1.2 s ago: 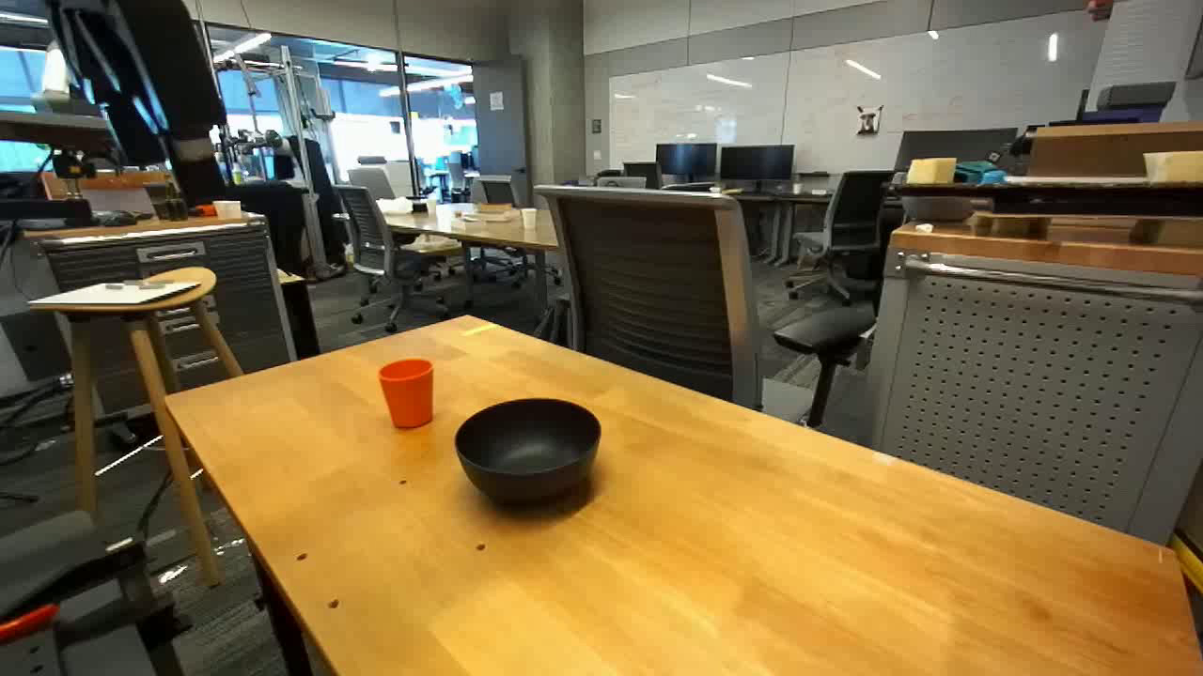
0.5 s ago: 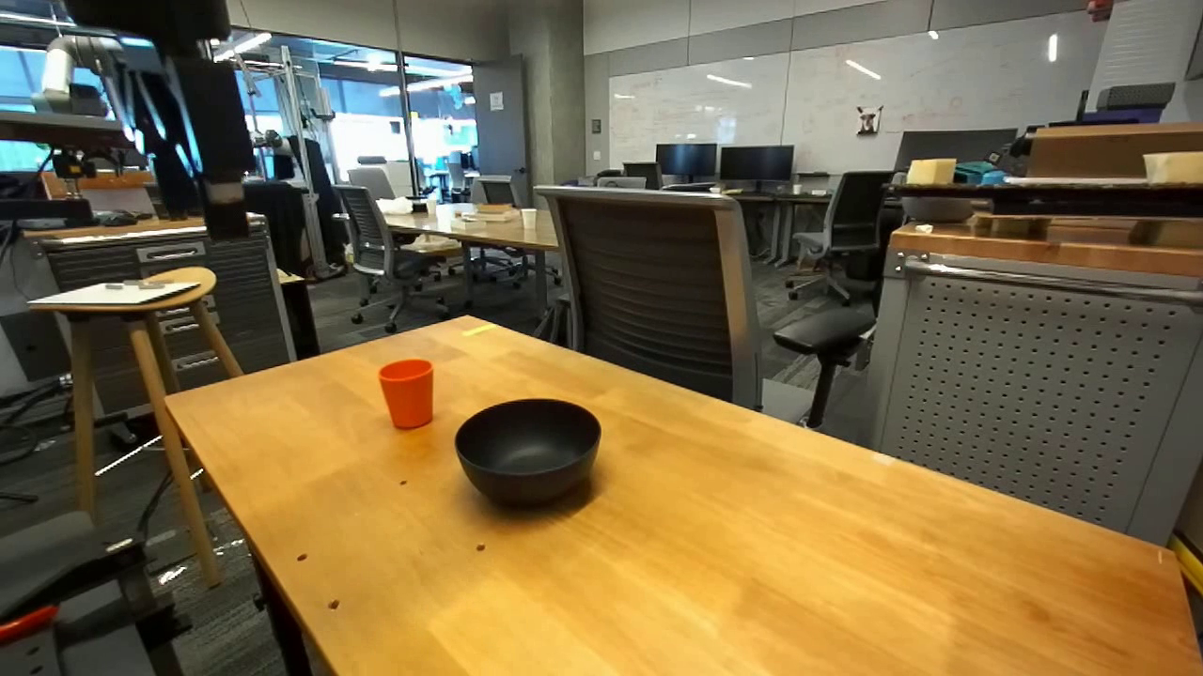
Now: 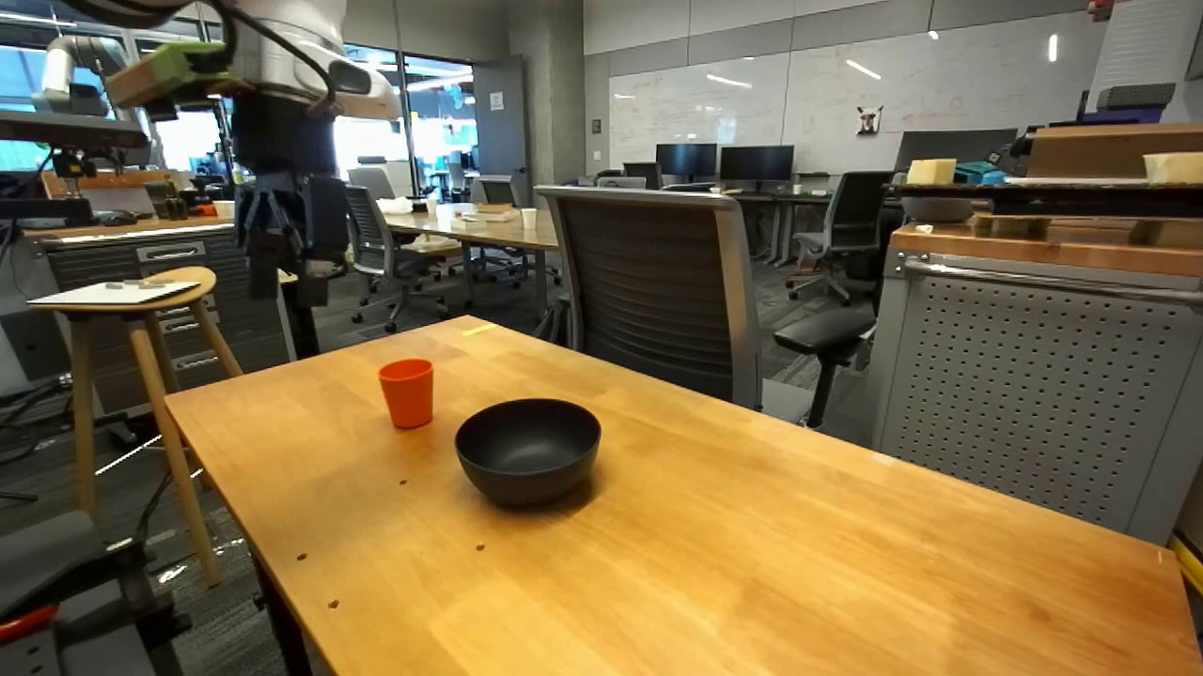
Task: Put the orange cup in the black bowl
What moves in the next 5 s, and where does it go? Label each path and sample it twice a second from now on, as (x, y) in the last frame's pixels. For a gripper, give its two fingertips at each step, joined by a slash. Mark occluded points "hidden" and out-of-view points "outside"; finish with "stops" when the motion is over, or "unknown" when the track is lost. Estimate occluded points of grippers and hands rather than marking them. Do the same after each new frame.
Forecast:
orange cup: (408, 392) (408, 392) (409, 392) (416, 388) (422, 384) (435, 372) (478, 346) (504, 353) (478, 416) (482, 440) (511, 442)
black bowl: (528, 451) (528, 451) (528, 451) (528, 451) (528, 451) (528, 451) (528, 451) (524, 450) (509, 449) (503, 456) (504, 464)
black robot gripper: (263, 297)/(314, 304) (336, 328)/(386, 333) (401, 357)/(450, 361) (424, 371)/(453, 378) (439, 380)/(452, 388) (450, 366)/(457, 371) (490, 340)/(495, 345) (512, 346)/(515, 352) (484, 408)/(487, 415) (489, 431)/(492, 438) (508, 418)/(517, 430)

